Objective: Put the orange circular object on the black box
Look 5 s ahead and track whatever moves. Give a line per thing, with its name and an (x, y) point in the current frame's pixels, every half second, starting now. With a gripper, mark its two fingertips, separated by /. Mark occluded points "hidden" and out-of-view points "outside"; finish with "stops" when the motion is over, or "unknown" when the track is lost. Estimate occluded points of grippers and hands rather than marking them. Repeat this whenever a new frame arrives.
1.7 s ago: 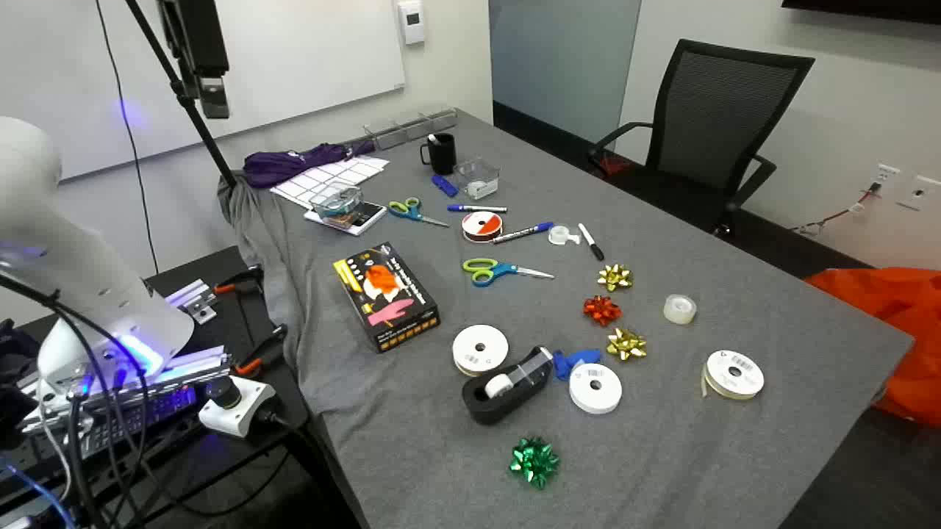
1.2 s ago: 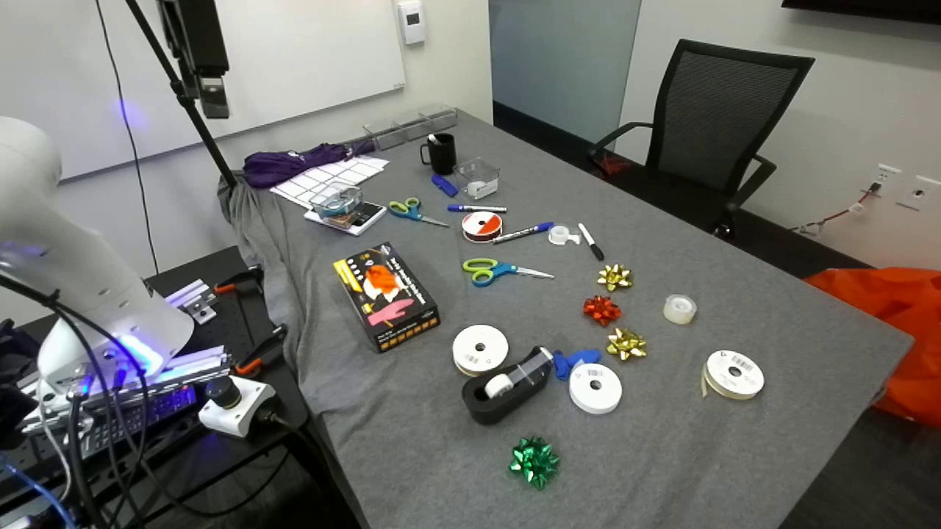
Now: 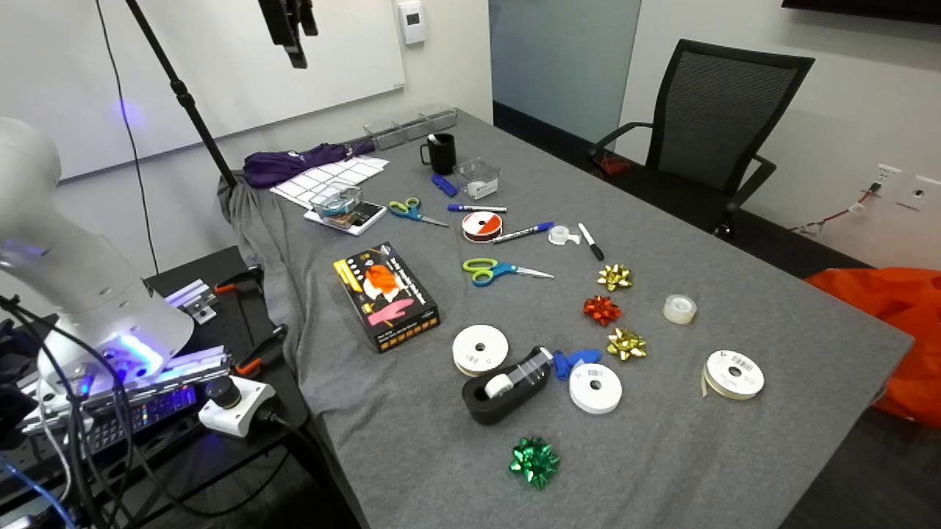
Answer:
gripper: (302, 65)/(311, 35) (345, 42)/(367, 19) (347, 41)/(370, 18) (350, 42)/(376, 25) (356, 54)/(382, 49) (395, 38)/(405, 43) (427, 31)/(422, 39) (426, 34)/(419, 40) (441, 67)/(426, 61) (460, 113)/(447, 100) (465, 151)/(458, 133)

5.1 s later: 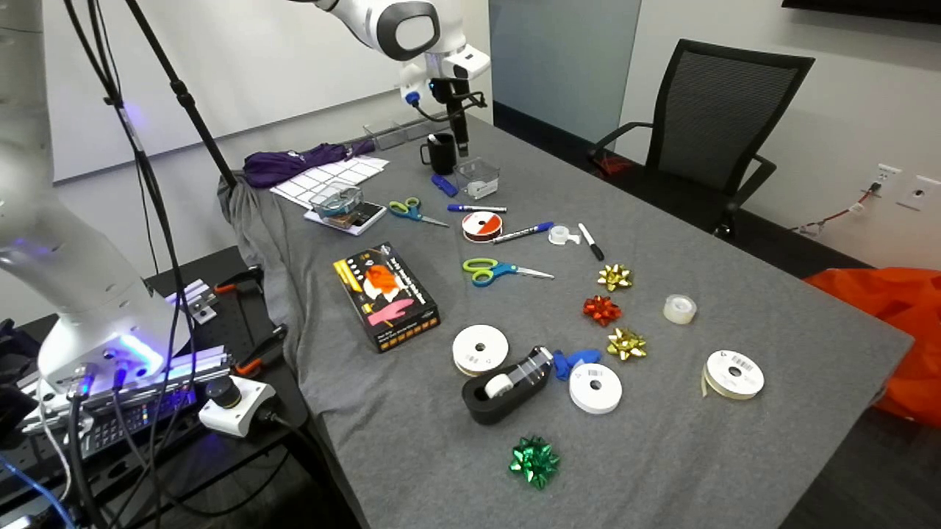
orange and white ribbon spool: (482, 225) (482, 225) (482, 225) (482, 225) (482, 225) (482, 225) (482, 224) (481, 221) (480, 219) (468, 219) (449, 221)
gripper: (466, 154)/(460, 136) (466, 158)/(461, 140) (464, 188)/(466, 170) (473, 207)/(475, 187) (491, 232)/(491, 210) (483, 243)/(478, 218) (477, 239)/(473, 219) (478, 231)/(477, 224) (478, 226)/(478, 225) (471, 220)/(471, 219) (454, 207)/(453, 206)

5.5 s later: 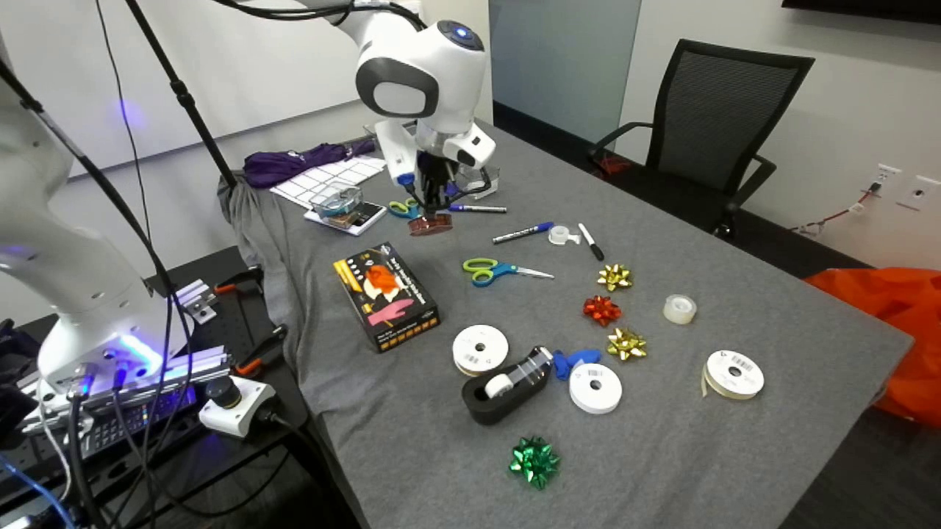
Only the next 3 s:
orange and white ribbon spool: (429, 223) (429, 229) (429, 235) (408, 251) (390, 266) (389, 280) (388, 295)
gripper: (430, 217)/(430, 216) (417, 222)/(417, 221) (428, 228)/(428, 227) (421, 236)/(421, 236) (393, 258)/(392, 258) (396, 280)/(386, 269) (430, 282)/(402, 260)

